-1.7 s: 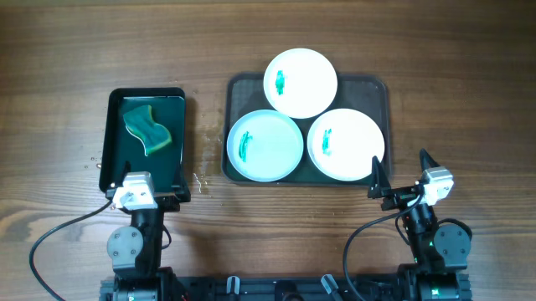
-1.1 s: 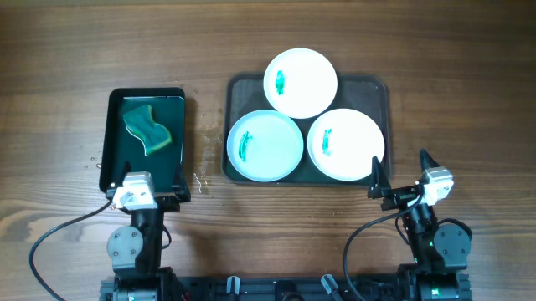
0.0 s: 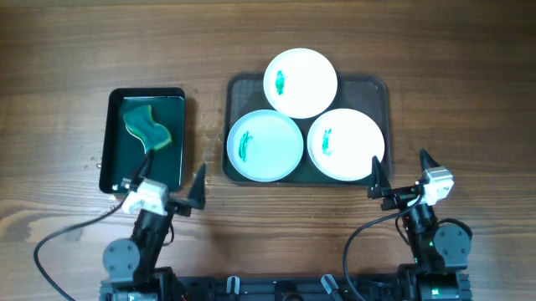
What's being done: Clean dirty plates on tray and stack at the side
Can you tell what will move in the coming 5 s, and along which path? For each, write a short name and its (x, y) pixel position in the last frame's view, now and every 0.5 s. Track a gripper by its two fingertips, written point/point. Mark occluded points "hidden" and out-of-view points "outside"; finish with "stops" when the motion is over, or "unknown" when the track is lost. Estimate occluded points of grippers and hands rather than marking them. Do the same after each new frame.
green sponge: (147, 130) (147, 130) (147, 130) (147, 130) (148, 131) (150, 131) (150, 132) (149, 132) (142, 120) (168, 128) (230, 123)
left gripper: (151, 151)/(204, 163) (145, 124)/(186, 135) (141, 100)/(170, 113) (142, 96)/(162, 116) (142, 120)/(160, 131) (144, 126)/(158, 131) (143, 127)/(157, 132) (143, 128)/(157, 133) (136, 116)/(151, 121) (161, 122)/(176, 128) (224, 118)/(238, 126)

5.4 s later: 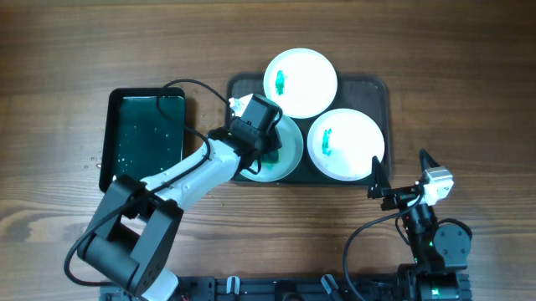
left gripper: (256, 137)/(271, 145) (231, 97)/(258, 115) (186, 92)/(214, 115) (186, 92)/(214, 115) (186, 92)/(214, 115) (186, 92)/(214, 115) (186, 92)/(214, 115) (192, 96)/(219, 120) (212, 110)/(231, 134) (243, 116)/(258, 138) (253, 128)/(269, 143)
right gripper: (375, 156)/(423, 149) (385, 161)/(436, 151) (420, 179)/(483, 158) (350, 94)/(391, 60) (298, 107)/(296, 96) (296, 120)/(291, 109) (292, 137)/(287, 127) (297, 143)/(292, 135) stops

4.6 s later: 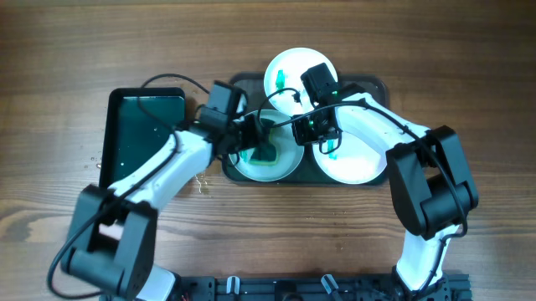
green sponge: (262, 140) (262, 140) (259, 142) (257, 143) (264, 145) (258, 141) (256, 133) (251, 130) (226, 128) (173, 124) (167, 128)
light blue plate: (266, 145) (267, 145) (264, 145) (261, 145) (263, 145) (261, 144) (261, 144) (261, 145) (264, 139) (274, 112) (277, 89)
left gripper: (250, 120)/(265, 140) (254, 131)/(270, 144) (253, 135)/(267, 145) (251, 139)/(263, 146) (258, 141)/(271, 148) (252, 136)/(265, 144) (250, 129)/(263, 137) (245, 126)/(259, 134) (220, 124)/(234, 131) (167, 121)/(182, 125) (161, 125)/(175, 129)
right gripper: (300, 143)/(296, 136) (301, 143)/(296, 136) (299, 144)/(294, 137) (297, 145)/(292, 138) (298, 144)/(294, 137) (296, 144)/(292, 137) (296, 144)/(292, 137) (296, 144)/(292, 137) (299, 137)/(294, 131) (303, 114)/(296, 107) (293, 84)/(286, 76)

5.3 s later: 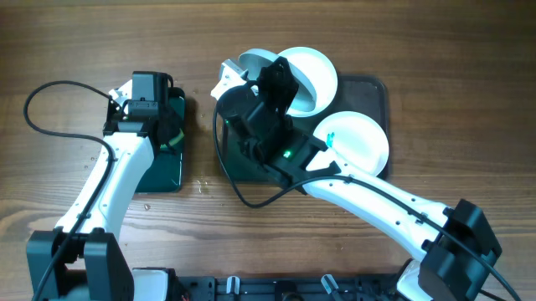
green sponge: (167, 130) (167, 130) (167, 130) (167, 130) (167, 130) (167, 130) (167, 130) (167, 130) (167, 130) (178, 120) (247, 109)
light blue plate: (278, 81) (303, 73) (329, 64) (357, 61) (395, 75) (434, 89) stops
white plate: (301, 82) (301, 82) (301, 82) (301, 82) (301, 82) (301, 82) (301, 82) (301, 82) (291, 91) (273, 130) (271, 127)
left gripper: (161, 126)/(175, 130) (161, 126)/(175, 130) (161, 126)/(175, 130) (161, 126)/(175, 130) (161, 126)/(175, 130) (161, 126)/(175, 130) (161, 126)/(175, 130) (161, 126)/(175, 130) (161, 126)/(175, 130) (172, 115)/(186, 121) (240, 105)/(255, 113)
right gripper: (287, 67)/(281, 59) (325, 67)/(319, 59) (363, 67)/(357, 59) (400, 68)/(394, 60) (434, 76)/(429, 69) (468, 84)/(464, 78) (358, 83)/(352, 69) (331, 88)/(324, 76) (323, 94)/(318, 84) (307, 120)/(301, 112) (304, 118)/(299, 110)

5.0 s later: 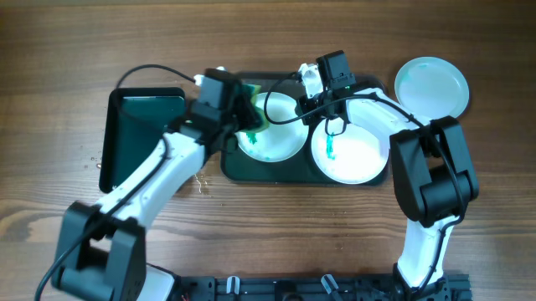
green sponge: (247, 109) (248, 116) (249, 123) (256, 125) (251, 124) (207, 117) (167, 122) (159, 127) stops
white plate: (271, 127) (268, 126) (265, 125) (265, 126) (265, 126) (270, 121) (275, 95) (287, 75) (290, 79) (333, 62) (421, 68)
left gripper: (240, 105)/(255, 113) (242, 112)/(255, 119) (243, 119)/(256, 126) (250, 121)/(263, 129) (246, 120)/(258, 128) (201, 113)/(215, 120) (161, 118)/(176, 123) (153, 123)/(167, 127) stops
right gripper: (304, 118)/(299, 110) (302, 118)/(297, 110) (300, 118)/(295, 110) (300, 118)/(295, 110) (300, 118)/(295, 110) (304, 113)/(298, 105) (308, 86)/(301, 78) (285, 62)/(278, 54) (283, 62)/(276, 55) (357, 63)/(351, 55) (457, 90)/(453, 84)

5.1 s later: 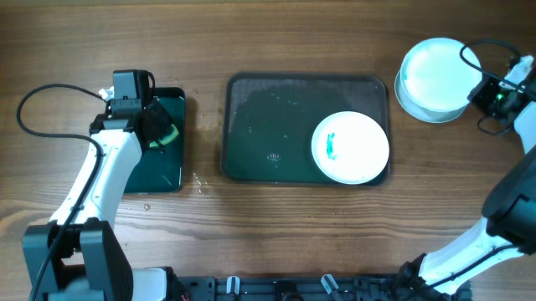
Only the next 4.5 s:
green sponge: (159, 127) (159, 127) (159, 127) (159, 127) (159, 127) (159, 127) (159, 127) (161, 125) (175, 116) (228, 105)
white plate: (441, 74) (431, 89) stops
white plate: (350, 147) (350, 147) (349, 147) (346, 148) (342, 148) (337, 147) (325, 121) (322, 116) (314, 115) (289, 122)
left gripper: (153, 123)/(167, 127) (153, 123)/(167, 127) (153, 123)/(167, 127) (153, 123)/(167, 127) (153, 123)/(167, 127) (153, 123)/(167, 127) (153, 123)/(167, 127) (155, 121)/(169, 125) (169, 112)/(183, 118) (222, 102)/(235, 109)
right gripper: (475, 100)/(471, 94) (448, 97)/(439, 82) (360, 123)/(352, 112) (361, 143)/(354, 129) (362, 155)/(356, 144) (363, 158)/(357, 150) (361, 128)/(355, 122) (358, 116)/(353, 109) (350, 116)/(345, 109) (326, 121)/(321, 114)

